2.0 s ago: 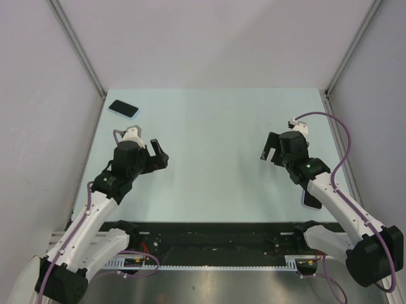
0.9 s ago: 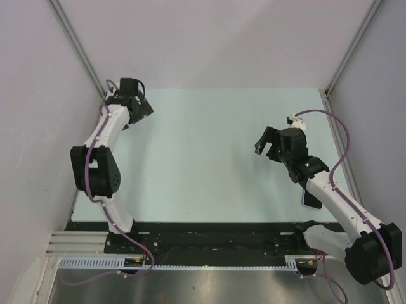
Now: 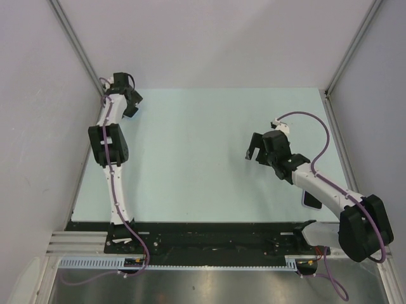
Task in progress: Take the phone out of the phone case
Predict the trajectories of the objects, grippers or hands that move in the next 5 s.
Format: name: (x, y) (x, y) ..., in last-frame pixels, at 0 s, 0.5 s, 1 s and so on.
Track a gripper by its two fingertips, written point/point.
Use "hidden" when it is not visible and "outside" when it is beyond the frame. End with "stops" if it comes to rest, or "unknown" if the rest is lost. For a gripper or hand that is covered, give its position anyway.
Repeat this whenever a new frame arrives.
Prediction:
robot's left gripper: (124, 116)/(137, 104) (126, 119)/(138, 107) (123, 120)/(135, 109) (125, 123)/(137, 111) (120, 128)/(132, 116) (115, 117)/(128, 105) (119, 119)/(131, 107) (120, 121)/(133, 110) (122, 120)/(136, 110) (123, 111)/(136, 99) (120, 118)/(133, 108)
robot's right gripper: (248, 151)/(268, 156) (246, 152)/(266, 157) (247, 150)/(267, 155) (254, 147)/(273, 153) (260, 143)/(277, 150) (259, 143)/(276, 151) (261, 140)/(278, 147) stops

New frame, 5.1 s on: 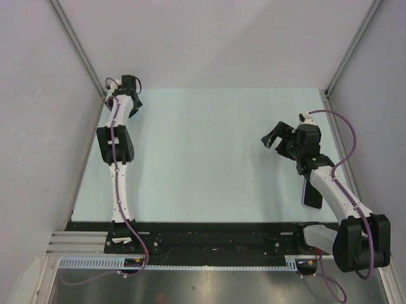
robot's left gripper: (119, 120)/(133, 110) (115, 123)/(128, 114) (111, 127)/(125, 119) (104, 136)/(119, 128) (116, 116)/(130, 104) (126, 117)/(139, 106) (123, 121)/(136, 110) (121, 122)/(133, 112) (114, 127)/(127, 117) (110, 129)/(123, 120) (108, 137)/(123, 128)

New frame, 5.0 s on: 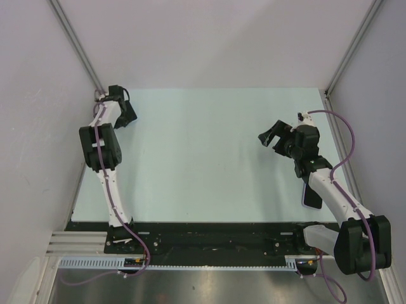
black phone in light blue case: (126, 111) (127, 112) (127, 112) (129, 114) (140, 124) (178, 155) (202, 174) (201, 172) (202, 171) (204, 175) (211, 177)
robot's left gripper: (108, 135)/(123, 127) (112, 116)/(128, 106) (121, 124)/(136, 115) (124, 123)/(135, 117) (134, 137)/(147, 131) (172, 166)/(187, 162) (192, 187)/(213, 187) (189, 177)/(210, 179) (194, 176)/(211, 177) (197, 180)/(213, 180) (205, 185)/(220, 183)
robot's right gripper: (260, 135)/(276, 143) (259, 135)/(275, 143) (258, 136)/(274, 143) (258, 136)/(274, 143) (257, 137)/(273, 144) (261, 148)/(278, 157) (264, 156)/(282, 164) (262, 158)/(280, 167) (259, 159)/(277, 168) (236, 162)/(250, 172) (217, 165)/(224, 174)

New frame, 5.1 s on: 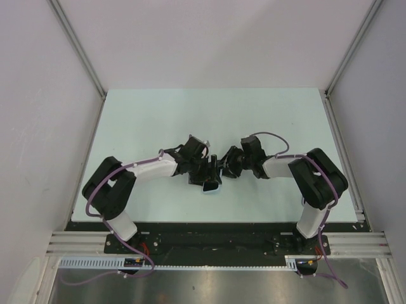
black phone in light blue case: (213, 178) (221, 164) (216, 155) (211, 153) (210, 153) (205, 129) (205, 121) (204, 120) (199, 113) (195, 99) (193, 94)
robot's left gripper: (206, 184)/(221, 182) (202, 172)/(219, 170) (207, 162)/(214, 158) (213, 157)/(215, 154) (214, 157)/(214, 156) (210, 129)/(210, 128) (209, 123)/(209, 123) (209, 123)/(209, 122) (205, 118)/(205, 117) (199, 96)/(198, 95) (204, 100)/(203, 100)
robot's right gripper: (213, 167)/(218, 172) (222, 159)/(223, 160) (215, 147)/(216, 148) (210, 145)/(210, 146) (232, 129)/(237, 137) (231, 144)/(234, 148) (224, 138)/(222, 140) (220, 136)/(218, 138) (215, 131)/(215, 131) (213, 106)/(212, 107) (207, 98)/(207, 98)

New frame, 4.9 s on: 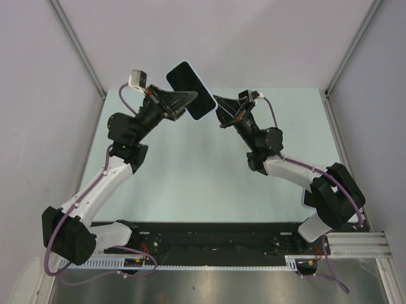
black phone in light blue case: (192, 91) (196, 105) (199, 108) (200, 110) (202, 111) (202, 113) (204, 113) (202, 113) (199, 110) (189, 103) (186, 102)
robot's left gripper: (197, 92)/(197, 92) (202, 107)/(201, 106) (204, 109)/(204, 109) (206, 112)/(206, 111) (208, 112)/(207, 110) (206, 106)/(205, 102) (207, 105)/(207, 104) (206, 105)/(206, 104) (202, 101)/(202, 100) (192, 94)/(191, 93) (189, 91)/(188, 91)
robot's right gripper: (211, 96)/(211, 96) (231, 109)/(224, 113) (224, 125)/(224, 127) (211, 122)/(212, 124) (210, 123)/(210, 123) (210, 125)/(210, 126) (215, 122)/(215, 125) (223, 126)/(222, 129) (216, 123)/(216, 123) (209, 114)/(209, 114) (208, 111)/(207, 111)

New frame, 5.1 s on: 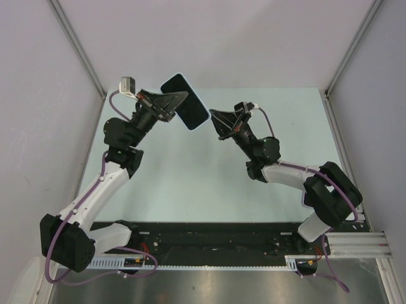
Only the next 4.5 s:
black phone in light blue case: (186, 102) (201, 137) (208, 149) (210, 155) (210, 155) (208, 154) (205, 148) (204, 146) stops
robot's left gripper: (189, 93)/(188, 92) (204, 128)/(204, 128) (218, 148)/(218, 148) (218, 149)/(218, 149) (217, 149)/(217, 149) (213, 144)/(213, 144) (211, 141)/(212, 141) (211, 140)/(211, 140) (209, 137)/(210, 137) (209, 136)/(209, 136)
robot's right gripper: (208, 111)/(208, 111) (228, 119)/(228, 125) (225, 127)/(225, 130) (218, 128)/(217, 128) (218, 127)/(217, 128) (218, 127)/(216, 129) (218, 127)/(216, 129) (211, 124)/(210, 125) (208, 120)/(207, 121) (208, 118)/(206, 120)

